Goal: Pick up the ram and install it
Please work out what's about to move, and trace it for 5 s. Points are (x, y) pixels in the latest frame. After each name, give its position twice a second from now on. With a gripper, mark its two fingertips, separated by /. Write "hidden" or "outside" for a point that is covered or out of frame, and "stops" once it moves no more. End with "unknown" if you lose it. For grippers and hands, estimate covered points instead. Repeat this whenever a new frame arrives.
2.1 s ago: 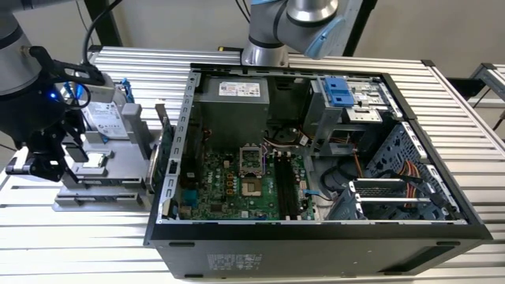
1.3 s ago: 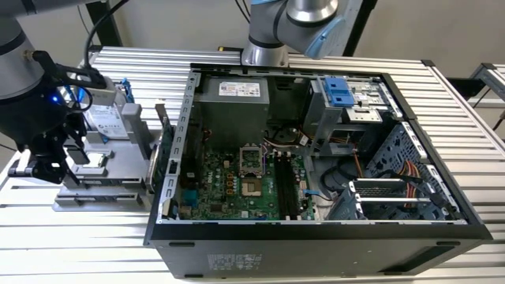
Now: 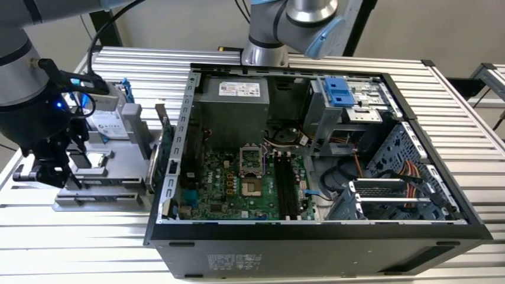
gripper: (87, 152)/(66, 197) (87, 154)/(67, 198) (88, 155)/(67, 199) (89, 157)/(68, 201) (89, 158)/(69, 202) (91, 159)/(71, 203) (94, 160)/(74, 204) (95, 161)/(76, 205) (96, 162)/(77, 205) stops

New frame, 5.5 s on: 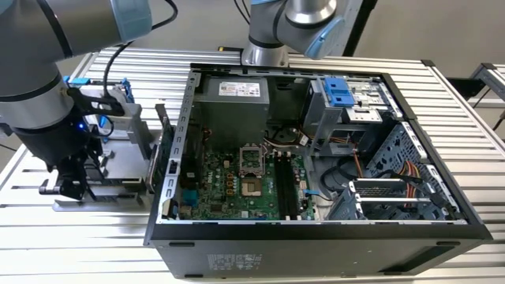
gripper: (100, 166)/(82, 208) (101, 168)/(83, 209) (102, 170)/(85, 211) (103, 172)/(86, 213) (105, 174)/(87, 215) stops

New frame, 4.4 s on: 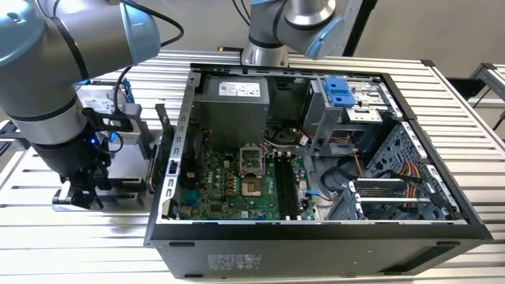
gripper: (107, 176)/(90, 217) (108, 176)/(90, 216) (106, 184)/(94, 210) (102, 198)/(102, 198) (102, 198)/(102, 198) (102, 198)/(102, 198) (102, 198)/(102, 198) (101, 197)/(101, 197) (100, 196)/(100, 196) stops

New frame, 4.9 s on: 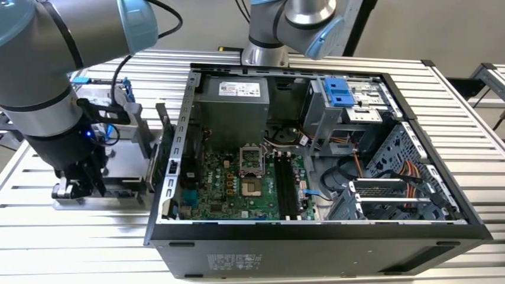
RAM stick: (95, 194) (94, 194) (94, 193) (93, 192) (92, 191) (92, 191) (91, 190) (91, 189) (90, 188) stops

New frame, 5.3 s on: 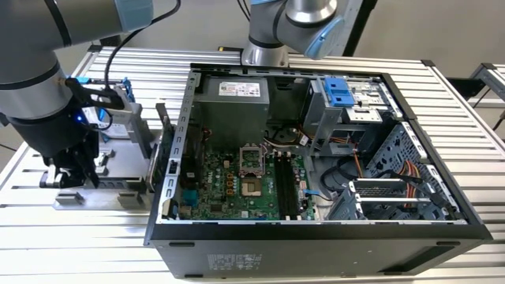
RAM stick: (88, 185) (87, 183) (86, 182) (85, 181) (84, 179) (84, 178) (83, 177) (82, 176) (82, 175) stops
gripper: (92, 185)/(92, 185) (91, 184)/(91, 184) (90, 182)/(90, 182) (89, 181)/(89, 181) (88, 180)/(88, 180) (87, 178)/(87, 178) (86, 177)/(86, 177) (85, 176)/(85, 176) stops

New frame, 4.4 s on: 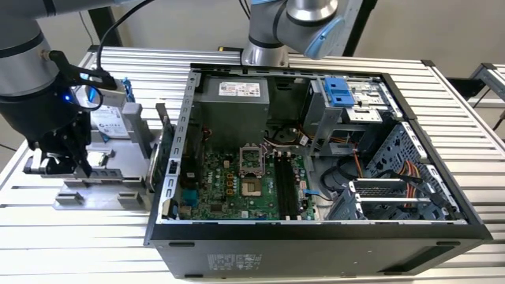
RAM stick: (81, 174) (80, 172) (80, 171) (79, 170) (78, 169) (77, 168) (76, 166) (75, 165) (73, 163) (72, 162) (70, 159)
gripper: (84, 174)/(84, 174) (83, 173)/(83, 173) (82, 172)/(82, 172) (82, 171)/(82, 171) (81, 169)/(81, 169) (79, 168)/(79, 168) (78, 166)/(78, 166) (77, 165)/(77, 165) (76, 163)/(76, 163) (74, 161)/(74, 161) (73, 158)/(73, 158)

